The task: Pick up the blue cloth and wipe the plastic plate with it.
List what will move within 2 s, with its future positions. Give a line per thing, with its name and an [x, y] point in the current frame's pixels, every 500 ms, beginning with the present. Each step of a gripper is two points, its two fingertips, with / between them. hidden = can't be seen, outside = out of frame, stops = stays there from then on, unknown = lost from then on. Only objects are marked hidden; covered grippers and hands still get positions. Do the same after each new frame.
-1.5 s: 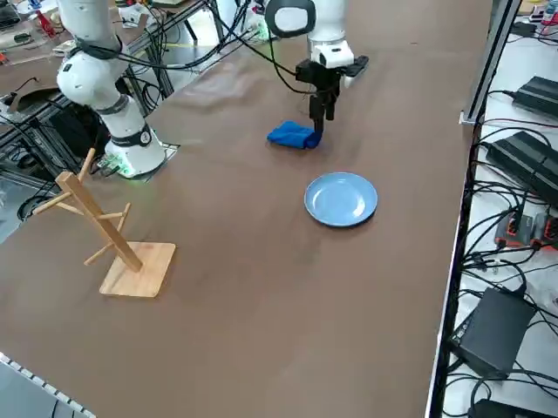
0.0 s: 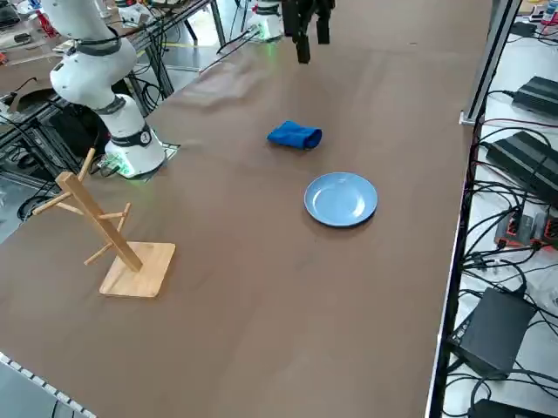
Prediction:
gripper: [305, 65]/[325, 47] [300, 43]/[321, 24] [301, 42]/[322, 24] [297, 46]/[317, 30] [297, 45]/[317, 29]

